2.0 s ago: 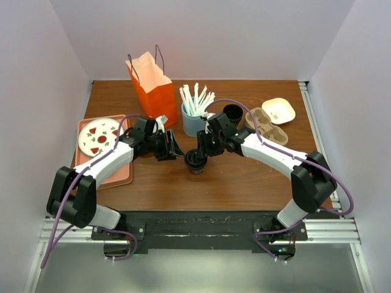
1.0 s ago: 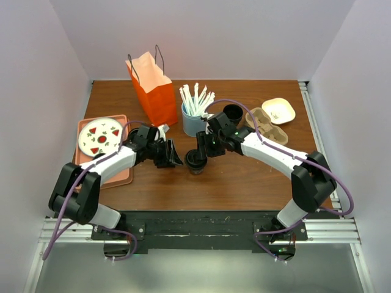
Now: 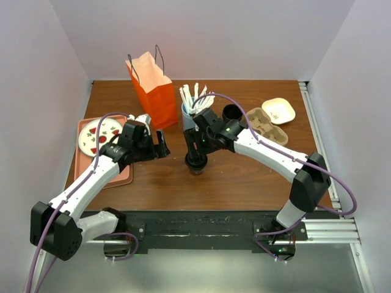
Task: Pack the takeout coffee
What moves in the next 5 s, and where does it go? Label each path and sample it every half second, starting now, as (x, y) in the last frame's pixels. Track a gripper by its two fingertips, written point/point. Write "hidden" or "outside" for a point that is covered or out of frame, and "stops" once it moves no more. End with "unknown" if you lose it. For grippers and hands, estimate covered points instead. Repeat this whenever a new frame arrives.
black lidded coffee cup: (196, 162) (196, 162) (196, 162) (196, 162) (208, 161) (236, 158) (258, 157) stops
robot's left gripper: (149, 155)/(168, 152) (149, 156)/(168, 153) (149, 157)/(168, 153) (147, 155)/(166, 152) (146, 156)/(165, 152) (146, 156)/(165, 152) (146, 156)/(165, 152) (147, 153)/(167, 149) (136, 107)/(156, 100) (132, 90)/(147, 81) (143, 84)/(143, 84)
robot's right gripper: (190, 155)/(205, 150) (187, 160)/(203, 153) (187, 162)/(203, 154) (187, 160)/(204, 152) (189, 161)/(204, 153) (239, 152)/(255, 151) (251, 151)/(268, 153) (250, 143)/(273, 146) (246, 129)/(268, 130) (239, 133)/(261, 132) (237, 132)/(258, 130)

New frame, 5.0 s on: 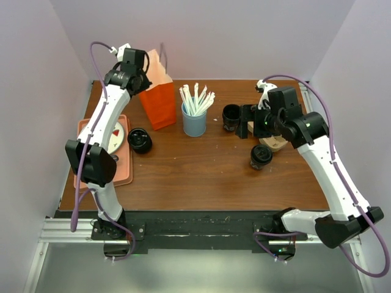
orange paper bag: (155, 92) (162, 84) (175, 92) (199, 142) (201, 155) (200, 157) (199, 156) (199, 156) (192, 155) (193, 151) (194, 151)
robot's left gripper: (143, 86)/(143, 85) (135, 61)/(135, 61) (145, 95)/(145, 95) (178, 131)/(178, 131) (181, 135)/(183, 136) (164, 112)/(181, 119) (158, 139)/(174, 138) (168, 148)/(172, 147) (161, 134)/(166, 134) (152, 132)/(168, 131) (152, 136)/(169, 136)
robot's right gripper: (237, 132)/(258, 130) (236, 124)/(258, 122) (246, 116)/(269, 117) (249, 113)/(273, 116) (247, 115)/(271, 117) (245, 113)/(269, 115) (252, 116)/(273, 118) (250, 113)/(270, 116) (260, 114)/(278, 118) (261, 118)/(278, 118) (259, 124)/(272, 122)

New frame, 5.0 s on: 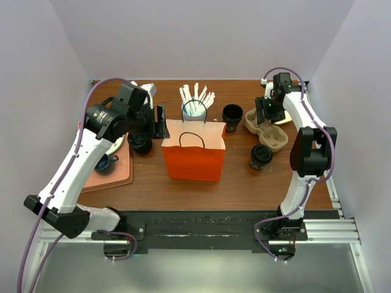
brown pulp cup carrier: (266, 129) (266, 129) (268, 128) (269, 126) (267, 121) (247, 97) (226, 79) (204, 95) (187, 109) (190, 113) (190, 117)
robot's left gripper: (152, 136)/(168, 135) (152, 137)/(169, 136) (152, 138)/(169, 137) (152, 138)/(169, 137) (153, 137)/(170, 136) (157, 132)/(172, 132) (162, 131)/(164, 131) (165, 127)/(167, 127) (157, 127)/(164, 127) (159, 130)/(165, 130) (156, 130)/(166, 130)
robot's right gripper: (259, 124)/(271, 122) (262, 128)/(273, 126) (262, 129)/(271, 127) (264, 128)/(270, 127) (268, 124)/(274, 123) (262, 103)/(269, 103) (226, 81)/(232, 78) (199, 102)/(203, 97) (189, 112)/(193, 107) (192, 116)/(195, 111) (192, 121)/(195, 116)

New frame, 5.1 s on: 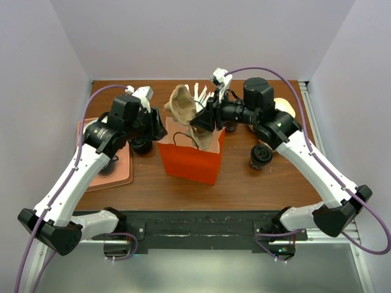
brown pulp cup carrier: (189, 118) (189, 120) (194, 128) (194, 135) (195, 142) hidden hidden hidden hidden hidden hidden
robot's left gripper: (157, 132)/(166, 132) (162, 134)/(162, 134) (162, 134)/(162, 134) (163, 133)/(163, 133) (163, 133)/(163, 133) (164, 132)/(164, 132) (164, 132)/(164, 132) (158, 129)/(168, 128) (167, 129)/(167, 129) (161, 135)/(168, 134) (165, 135)/(165, 135)
robot's right gripper: (191, 121)/(195, 116) (191, 122)/(194, 117) (197, 131)/(200, 125) (195, 141)/(198, 136) (194, 142)/(198, 136) (191, 143)/(195, 138) (186, 144)/(196, 129) (184, 134)/(194, 123) (200, 110)/(217, 105) (213, 124)/(226, 121) (221, 144)/(226, 143)

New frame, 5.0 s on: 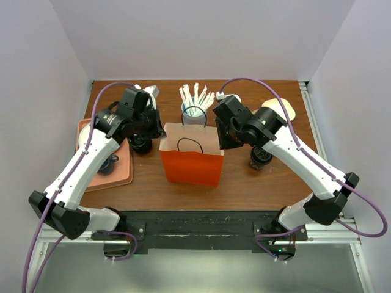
orange paper bag: (192, 154) (194, 149) (194, 145) (195, 148) (195, 150) (195, 150) (196, 150) (196, 150) (196, 150) (190, 159) (184, 169)
robot's left gripper: (165, 135)/(165, 135) (166, 127)/(166, 127) (163, 135)/(168, 134) (164, 134)/(173, 133) (168, 136)/(168, 136) (161, 134)/(168, 133) (161, 129)/(169, 128) (166, 126)/(167, 126) (168, 126)/(168, 126) (166, 130)/(166, 130) (167, 134)/(167, 134)
robot's right gripper: (221, 144)/(226, 143) (225, 135)/(225, 135) (224, 140)/(228, 139) (224, 137)/(229, 136) (231, 123)/(238, 122) (236, 125)/(245, 124) (235, 125)/(243, 124) (235, 128)/(243, 126) (254, 126)/(263, 126) (257, 144)/(277, 146) (255, 152)/(275, 152)

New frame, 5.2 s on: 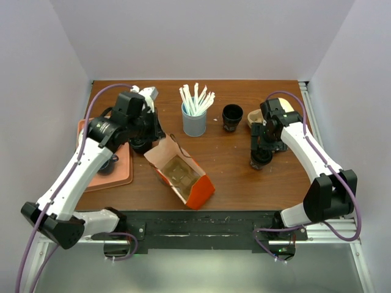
black lidded coffee cup: (261, 157) (261, 157) (261, 157) (261, 157) (261, 157) (261, 157) (261, 157) (262, 158) (254, 154) (231, 142) (208, 131)
orange paper bag: (181, 173) (182, 168) (182, 161) (183, 154) (182, 154) (187, 156) (189, 157) stops
robot's left gripper: (165, 135)/(165, 135) (161, 128)/(161, 128) (160, 126)/(160, 126) (154, 127)/(160, 126) (154, 131)/(158, 130) (158, 134)/(158, 134) (160, 137)/(160, 137) stops
robot's right gripper: (255, 151)/(275, 152) (256, 145)/(276, 145) (244, 126)/(261, 128) (233, 123)/(250, 124) (239, 131)/(257, 132) (258, 141)/(277, 143) (254, 145)/(274, 146) (254, 152)/(273, 152) (255, 153)/(272, 153) (251, 126)/(269, 126) (214, 111)/(229, 102)

